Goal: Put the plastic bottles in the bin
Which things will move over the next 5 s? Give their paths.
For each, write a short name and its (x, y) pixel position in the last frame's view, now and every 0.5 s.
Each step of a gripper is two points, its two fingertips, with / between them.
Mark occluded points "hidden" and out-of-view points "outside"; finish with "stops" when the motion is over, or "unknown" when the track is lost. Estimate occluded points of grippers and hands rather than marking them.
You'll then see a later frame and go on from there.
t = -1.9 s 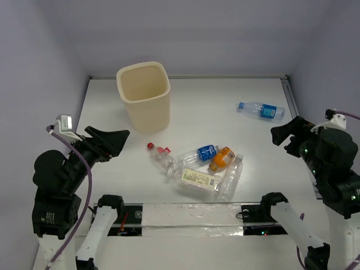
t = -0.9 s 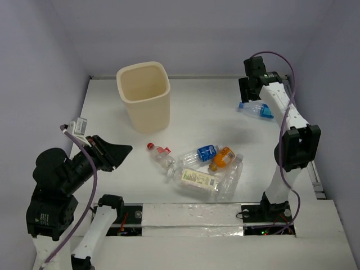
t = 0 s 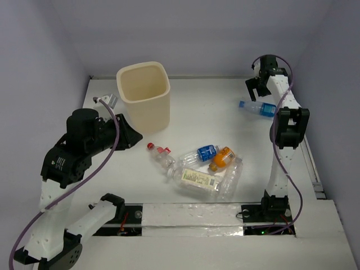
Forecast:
blue-capped water bottle: (262, 109) (269, 116) (274, 121) (276, 128) (271, 123) (245, 79) (183, 49) (149, 86) (138, 96) stops
red-capped clear bottle: (162, 156) (162, 156) (162, 156) (162, 156) (162, 156) (162, 156) (162, 156) (162, 156) (162, 156) (161, 155) (155, 142)
robot's left gripper: (141, 135)/(143, 134) (142, 130)/(143, 130) (143, 127)/(144, 127) (140, 135)/(141, 135) (139, 142)/(144, 142) (143, 158)/(154, 154) (146, 164)/(159, 154) (147, 159)/(160, 148) (148, 160)/(161, 149) (149, 158)/(161, 148) (149, 151)/(155, 145)
robot's right gripper: (256, 100)/(273, 94) (248, 109)/(263, 104) (261, 94)/(280, 97) (281, 111)/(295, 124) (277, 128)/(285, 135) (258, 88)/(265, 94) (176, 43)/(184, 46) (145, 65)/(165, 66) (173, 68)/(178, 68) (193, 154)/(207, 146) (193, 175)/(208, 165)

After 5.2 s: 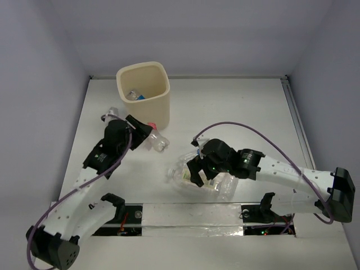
red-capped clear bottle: (153, 137) (136, 85) (139, 88) (143, 100) hidden hidden hidden (150, 92) stops
large bottle with pale yellow label: (196, 181) (196, 180) (198, 179) (191, 171) (164, 103) (147, 65) (139, 81) (135, 91) stops
white-capped bottle with blue label: (199, 156) (199, 155) (199, 154) (202, 145) (221, 131) (236, 137) (239, 141) (241, 143) (241, 143) (241, 143) (236, 133)
clear unlabelled bottle: (231, 178) (231, 178) (231, 178) (235, 180) (241, 181) (240, 181) stops
robot's left gripper: (143, 135)/(150, 128) (119, 61)/(129, 54) (126, 72)/(141, 67) (113, 72)/(131, 65) (115, 126)/(129, 122) (133, 140)/(145, 138) (141, 138)/(153, 136) (190, 136)/(190, 137) (230, 127)/(242, 136) (241, 135)/(252, 147) (233, 137)/(240, 145)
robot's right gripper: (191, 179)/(206, 166) (187, 184)/(201, 170) (186, 184)/(200, 171) (186, 183)/(197, 173) (159, 90)/(174, 84) (137, 58)/(151, 61) (145, 53)/(166, 55) (231, 100)/(231, 100) (268, 145)/(272, 151) (273, 144)/(279, 153) (265, 150)/(271, 156)

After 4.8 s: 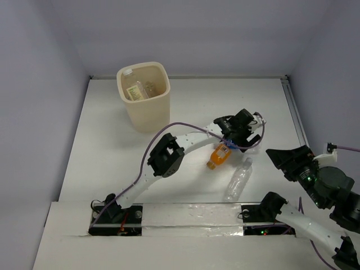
white-capped bottle with blue label: (239, 143) (232, 117) (193, 59) (139, 66) (139, 62) (152, 90) (153, 93) stops
clear unlabelled bottle: (238, 181) (238, 181) (241, 181) (239, 181) (230, 179) (233, 173) (214, 101) (168, 65) (152, 78) (150, 80) (150, 80)
small orange bottle: (219, 156) (221, 166) (221, 167) (220, 162) (218, 155) (218, 153) (221, 159) (222, 164) (221, 162) (219, 157) (218, 155)
robot's left gripper: (236, 136)/(246, 148) (230, 123)/(237, 129) (191, 54)/(202, 57) (138, 65)/(149, 63) (137, 61)/(147, 58) (137, 74)/(153, 71) (137, 64)/(151, 62) (132, 97)/(134, 97) (133, 112)/(140, 110) (200, 133)/(204, 135) (218, 142)/(231, 156)
robot's right gripper: (268, 147)/(276, 155) (253, 162)/(257, 164) (236, 163)/(254, 173) (236, 167)/(250, 180) (228, 170)/(241, 182) (231, 166)/(241, 174) (212, 87)/(224, 94) (166, 54)/(179, 57) (141, 68)/(163, 64) (225, 69)/(225, 69) (254, 134)/(266, 141)

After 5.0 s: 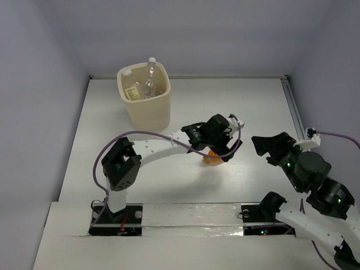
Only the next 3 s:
small orange bottle: (218, 155) (217, 143) (204, 93) (150, 64) (158, 80) stops
robot's left gripper: (218, 142)/(231, 156) (218, 148)/(224, 154) (192, 60)/(204, 63) (146, 70)/(156, 69) (138, 73)/(158, 71) (126, 71)/(147, 68) (107, 109)/(124, 104)
robot's right gripper: (254, 134)/(266, 141) (253, 142)/(265, 150) (244, 140)/(257, 146) (237, 139)/(251, 144) (237, 140)/(251, 145) (248, 134)/(248, 134) (276, 114)/(287, 120)

